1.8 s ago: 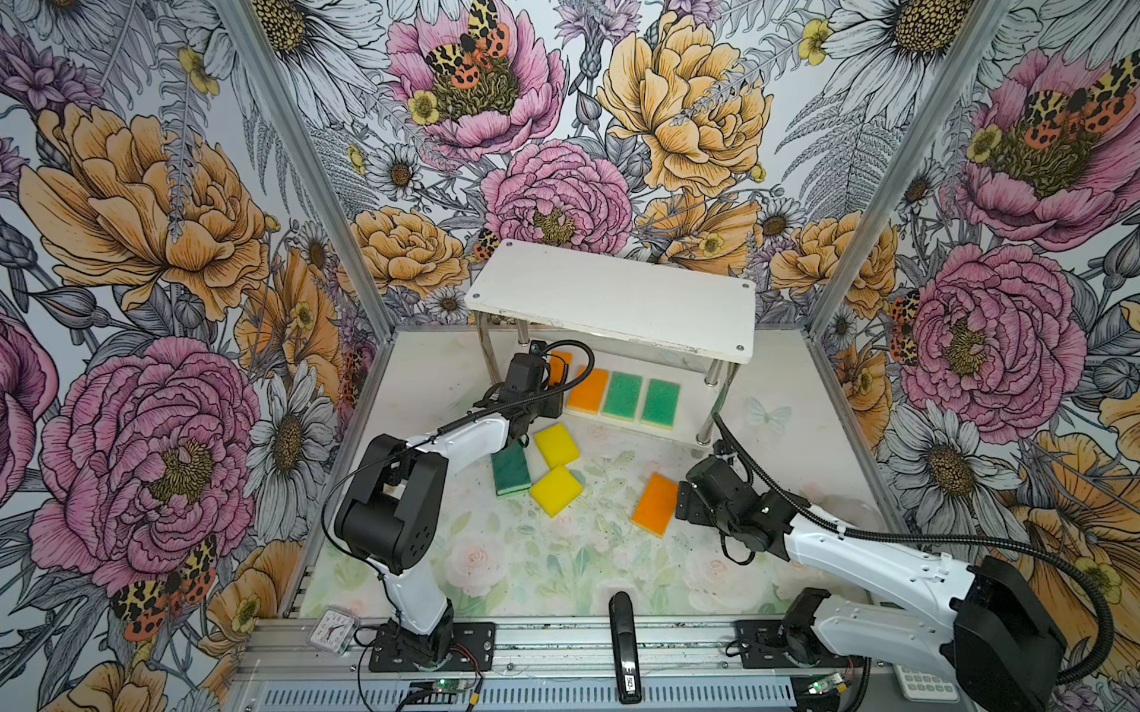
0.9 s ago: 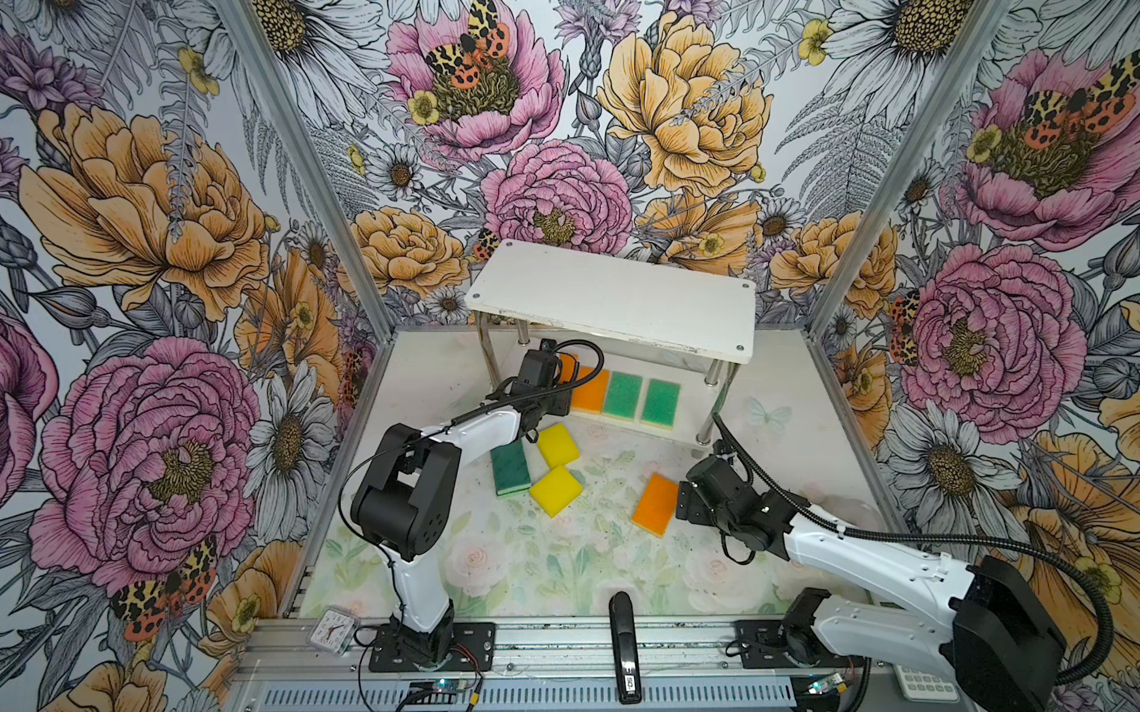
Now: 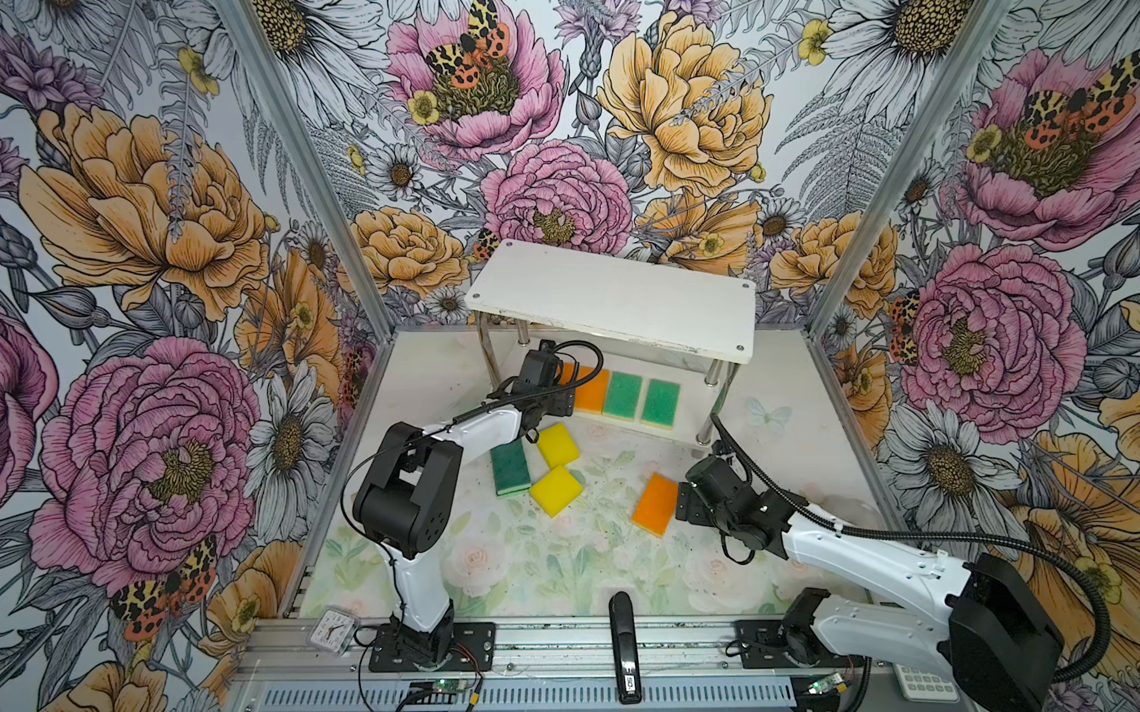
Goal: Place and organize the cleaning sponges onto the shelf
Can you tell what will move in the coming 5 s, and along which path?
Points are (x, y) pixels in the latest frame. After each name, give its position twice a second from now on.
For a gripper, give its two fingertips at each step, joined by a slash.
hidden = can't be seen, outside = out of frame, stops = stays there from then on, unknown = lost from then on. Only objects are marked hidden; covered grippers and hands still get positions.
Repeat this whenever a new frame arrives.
orange sponge: (655, 504) (655, 504) (655, 504) (655, 504) (655, 504) (655, 504) (656, 503) (657, 501) (653, 491) (599, 447) (529, 400)
robot's left gripper: (536, 387)/(570, 392) (537, 383)/(574, 389) (581, 443)/(624, 463) (608, 486)/(649, 512) (626, 502)/(669, 527) (628, 511)/(670, 535) (633, 514)/(666, 533) (642, 515)/(666, 528) (636, 511)/(656, 522) (588, 470)/(610, 477) (508, 426)/(532, 428)
robot's right gripper: (680, 496)/(724, 502) (680, 496)/(723, 502) (682, 497)/(726, 502) (692, 498)/(735, 506) (698, 500)/(742, 509) stops

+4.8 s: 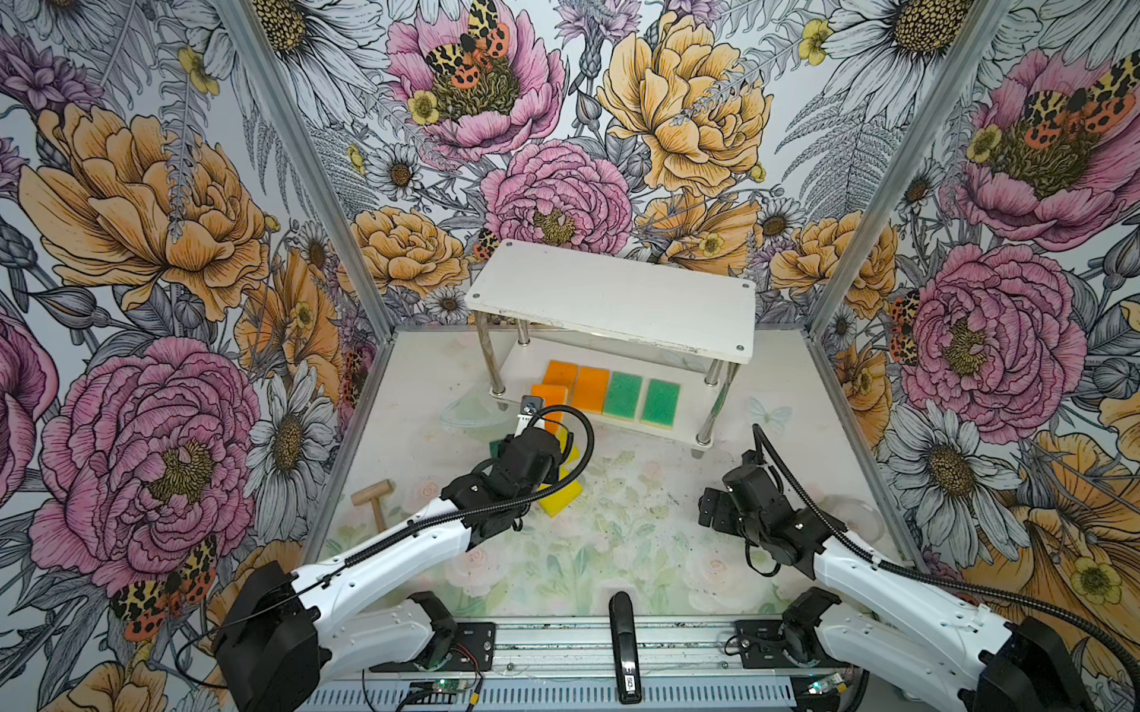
orange sponge: (545, 409) (522, 393) (534, 389) (537, 384) (534, 381) (530, 379) stops
robot's left gripper: (529, 436)/(553, 439) (502, 417)/(525, 420) (515, 406)/(536, 410) (514, 394)/(535, 399) (514, 390)/(534, 395) (502, 385)/(523, 390) (505, 387)/(525, 392) (508, 386)/(528, 391) stops

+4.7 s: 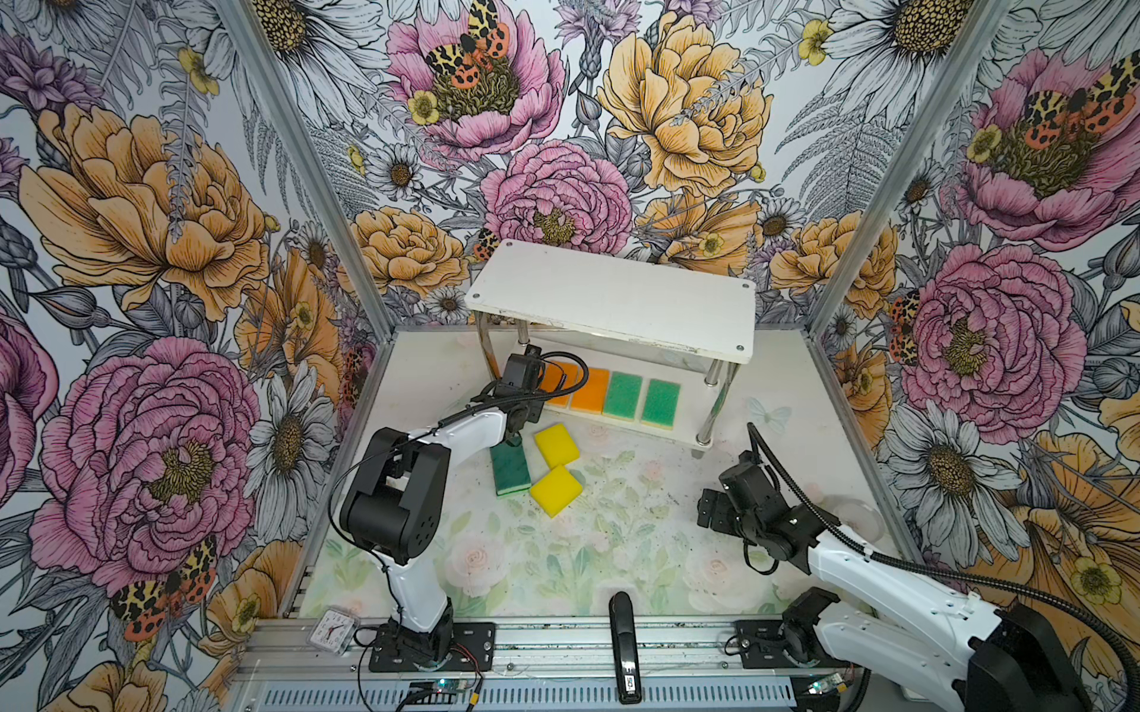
robot's left gripper: (509, 389)/(534, 397) (505, 388)/(535, 397) (504, 383)/(538, 393) (501, 383)/(537, 392) (510, 408)/(555, 409) (532, 470)/(575, 464) (522, 489)/(558, 475) (501, 500)/(535, 481) stops
robot's right gripper: (700, 504)/(743, 515) (700, 504)/(743, 515) (700, 504)/(743, 515) (700, 504)/(743, 515) (699, 502)/(741, 513) (681, 505)/(722, 509) (637, 495)/(676, 486) (573, 504)/(605, 475) (546, 507)/(575, 472) stops

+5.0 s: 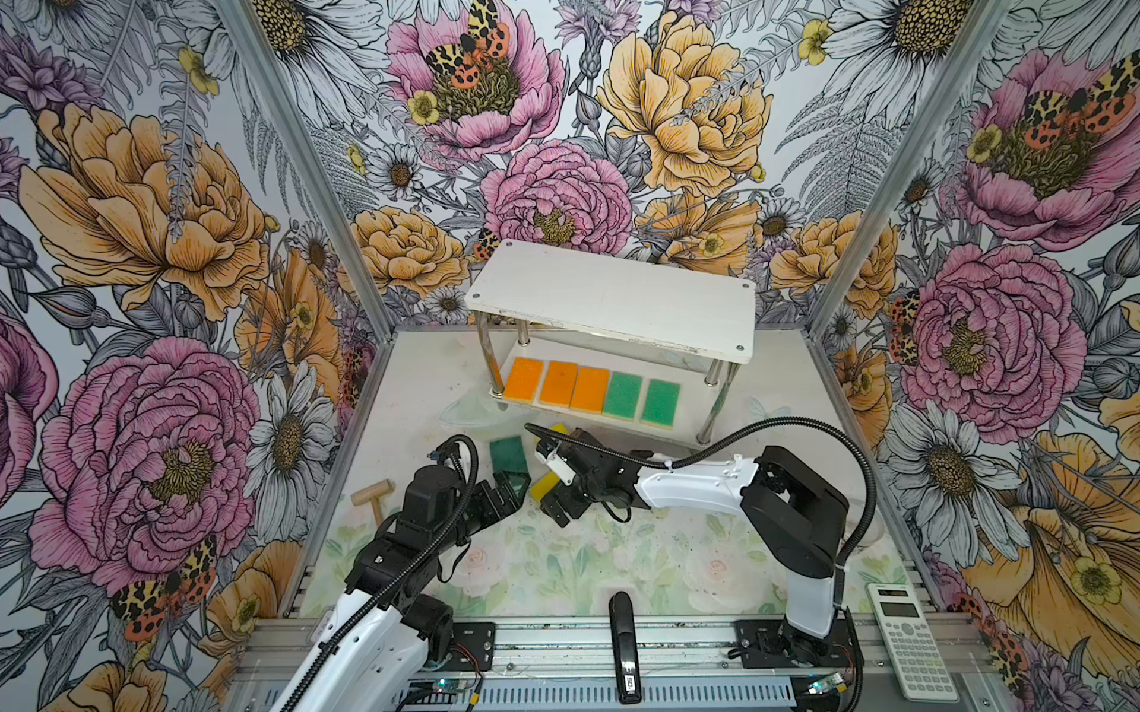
yellow sponge: (556, 491) (556, 491) (556, 491) (554, 493) (560, 501) (581, 504) (601, 472) (630, 423) (667, 361) (700, 319) (721, 308)
robot's right gripper: (543, 507)/(573, 476) (542, 507)/(571, 479) (543, 507)/(571, 481) (543, 506)/(569, 482) (559, 517)/(577, 496) (584, 522)/(598, 497) (603, 491)/(616, 462) (636, 445)/(651, 414) (668, 374)/(688, 340) (703, 332)/(724, 303) (722, 323)/(743, 295)

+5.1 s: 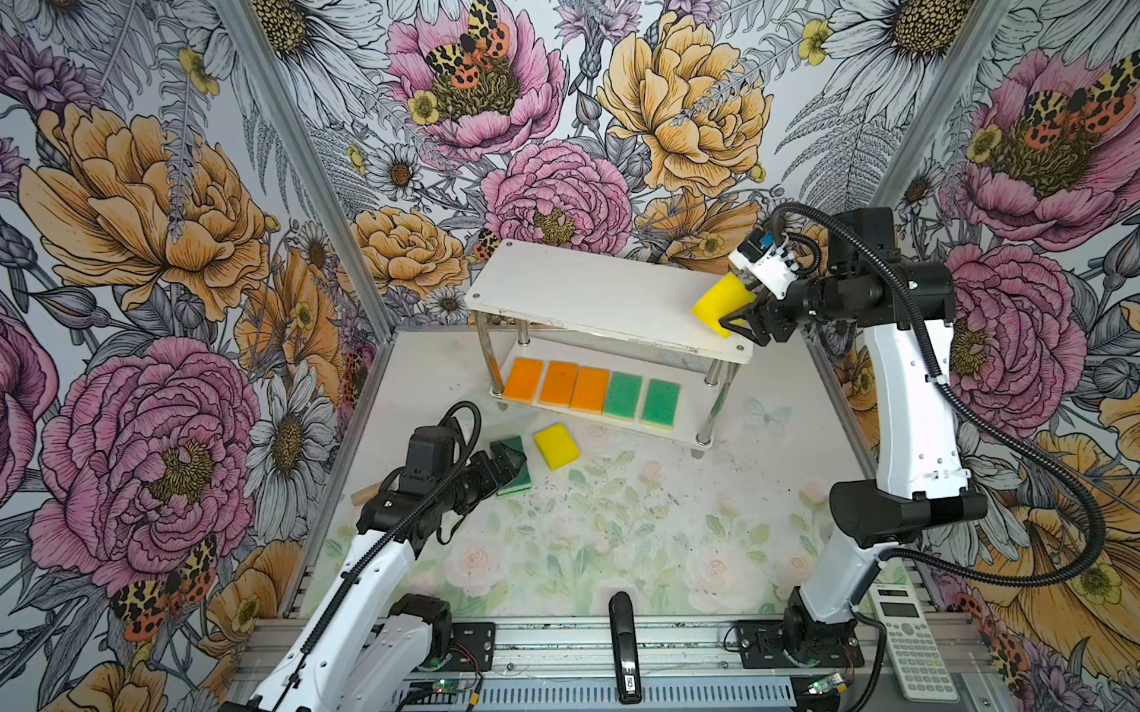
robot's left gripper: (491, 483)/(524, 458) (491, 479)/(524, 454) (490, 479)/(524, 454) (490, 479)/(523, 454) (490, 478)/(523, 453) (489, 478)/(522, 453) (490, 478)/(523, 453) (492, 478)/(526, 453) (492, 478)/(526, 453) (511, 473)/(551, 453) (540, 470)/(583, 451)
robot's right gripper: (723, 323)/(744, 294) (714, 331)/(733, 301) (711, 334)/(731, 301) (710, 333)/(731, 300) (708, 328)/(732, 294) (712, 355)/(741, 317) (712, 345)/(746, 310) (718, 339)/(755, 306) (722, 336)/(761, 303) (724, 358)/(763, 323) (685, 447)/(710, 413)

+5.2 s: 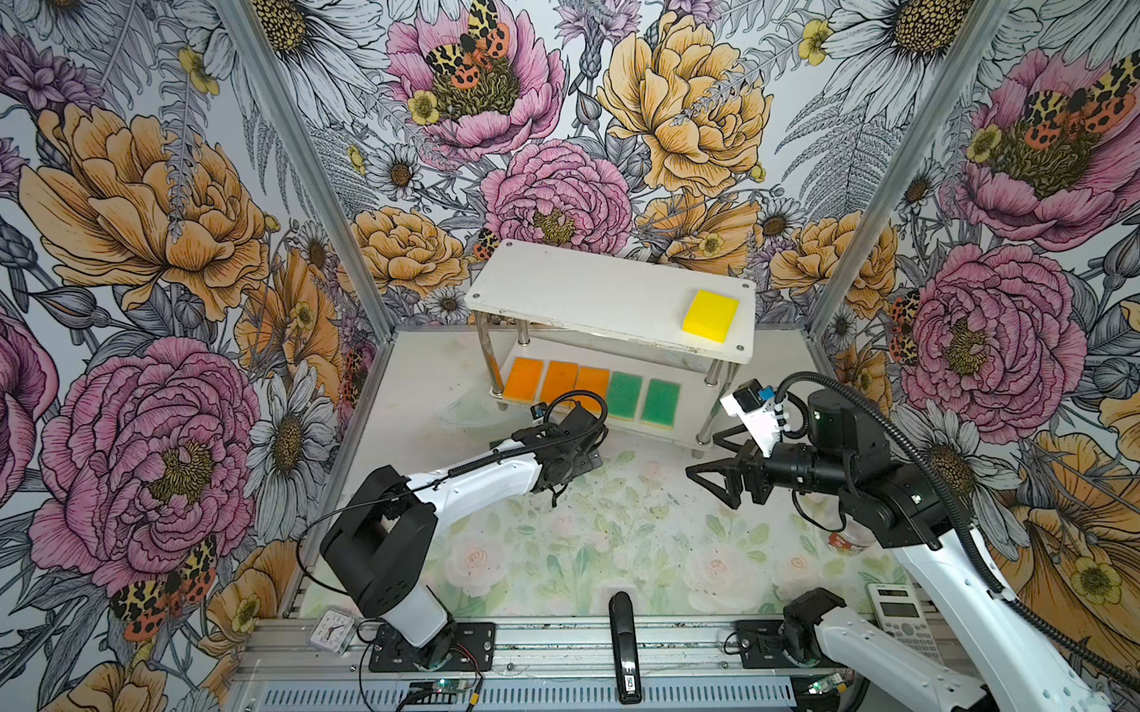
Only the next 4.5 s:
yellow sponge: hidden hidden hidden (558, 445) (558, 445) (558, 445) (562, 448) (576, 435) (589, 414) (604, 387)
robot's left gripper: (544, 471)/(587, 453) (547, 465)/(588, 448) (542, 462)/(581, 445) (543, 460)/(583, 445) (543, 468)/(581, 454) (545, 470)/(576, 457) (551, 473)/(579, 462) (559, 455)/(589, 446) (560, 440)/(592, 435) (582, 412)/(617, 412)
robot's right gripper: (688, 470)/(714, 439) (685, 484)/(712, 461) (687, 482)/(713, 458) (686, 481)/(712, 458) (685, 480)/(711, 457) (685, 480)/(712, 457) (685, 482)/(712, 458) (683, 482)/(710, 460) (671, 489)/(698, 470) (650, 503)/(679, 482)

